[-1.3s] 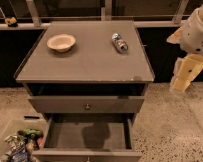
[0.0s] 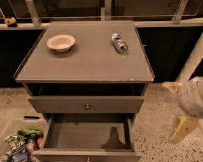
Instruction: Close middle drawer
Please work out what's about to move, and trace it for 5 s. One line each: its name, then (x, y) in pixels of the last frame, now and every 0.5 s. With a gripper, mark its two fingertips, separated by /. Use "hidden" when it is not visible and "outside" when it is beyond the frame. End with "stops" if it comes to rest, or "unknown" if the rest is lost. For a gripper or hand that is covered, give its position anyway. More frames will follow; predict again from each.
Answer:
robot gripper with yellow fingers: (163, 84)/(173, 141) (145, 114)/(154, 157) (134, 135)/(141, 161) (129, 147)/(135, 161) outside outside outside outside outside outside (122, 155)/(115, 161)

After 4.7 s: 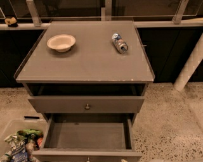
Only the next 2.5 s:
gray wooden drawer with metal knob: (88, 137) (89, 134) (89, 127) (90, 121) (90, 116) (91, 113)
robot gripper with yellow fingers: (122, 159)/(116, 161) (122, 152)/(116, 161) (124, 143)/(117, 161) (125, 136)/(118, 160) (126, 129)/(119, 158) (127, 121)/(119, 150)

